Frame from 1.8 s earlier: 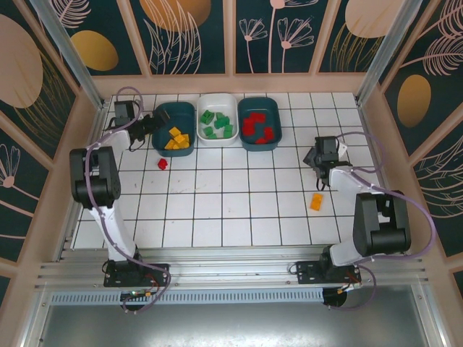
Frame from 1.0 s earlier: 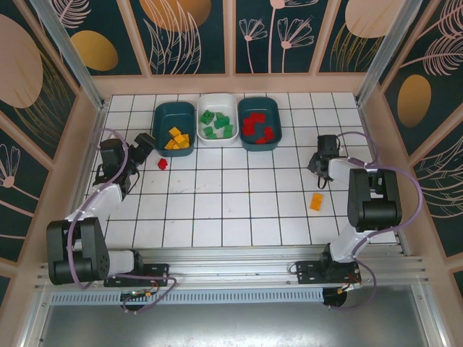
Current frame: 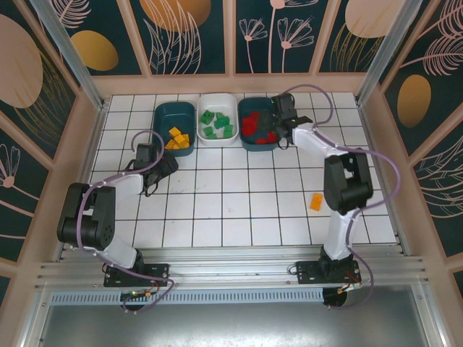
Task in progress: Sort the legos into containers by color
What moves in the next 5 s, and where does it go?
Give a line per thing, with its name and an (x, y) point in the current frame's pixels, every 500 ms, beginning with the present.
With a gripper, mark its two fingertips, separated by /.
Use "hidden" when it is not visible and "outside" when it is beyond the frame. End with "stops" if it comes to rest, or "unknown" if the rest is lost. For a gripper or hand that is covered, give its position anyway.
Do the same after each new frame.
robot's left gripper: (154, 173)/(171, 163) (158, 167)/(174, 161) (161, 166)/(171, 163) (163, 165)/(169, 163) (169, 167)/(173, 166) (224, 143)/(228, 142) (250, 124)/(262, 123) (235, 133)/(254, 133) (201, 162)/(221, 161) (178, 172)/(199, 167) (165, 202)/(184, 191)
robot's right gripper: (263, 121)/(279, 125) (272, 137)/(288, 142) (273, 137)/(290, 141) (278, 135)/(293, 140) (278, 135)/(294, 140) (289, 138)/(303, 144) (304, 141)/(319, 150) (313, 174)/(328, 187) (308, 196)/(319, 205) (283, 179)/(288, 182) (191, 127)/(197, 127)

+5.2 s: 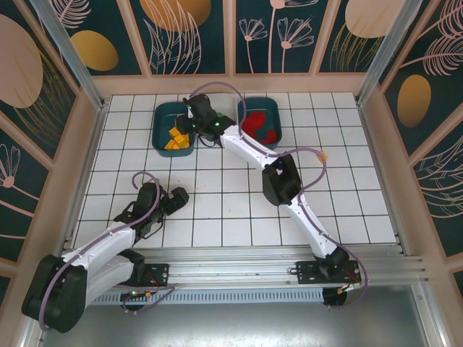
small yellow lego: (322, 157) (322, 157) (322, 157) hidden hidden hidden hidden (188, 137) stops
robot's left gripper: (165, 206)/(183, 194) (168, 205)/(186, 194) (201, 189)/(216, 182) (204, 185)/(219, 179) (203, 186)/(218, 180) (158, 185)/(173, 171) (157, 206)/(169, 188) (160, 196)/(173, 180) (138, 150)/(156, 138) (133, 175)/(156, 168) (125, 168)/(152, 164)
robot's right gripper: (180, 122)/(186, 122) (185, 128)/(198, 126) (310, 141)/(330, 150) (315, 155)/(330, 161) (325, 156)/(329, 158) (284, 137)/(287, 138) (189, 118)/(192, 118) (180, 127)/(191, 125) (207, 120)/(232, 113) (281, 150)/(307, 147) (302, 153)/(328, 154)

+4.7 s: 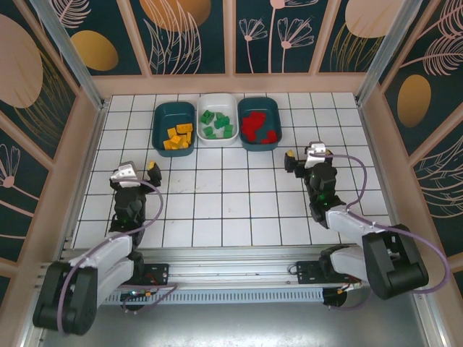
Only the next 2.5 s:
robot's right gripper: (292, 151)/(319, 150) (307, 149)/(334, 150) (308, 163)/(333, 164) (311, 156)/(335, 158) stops

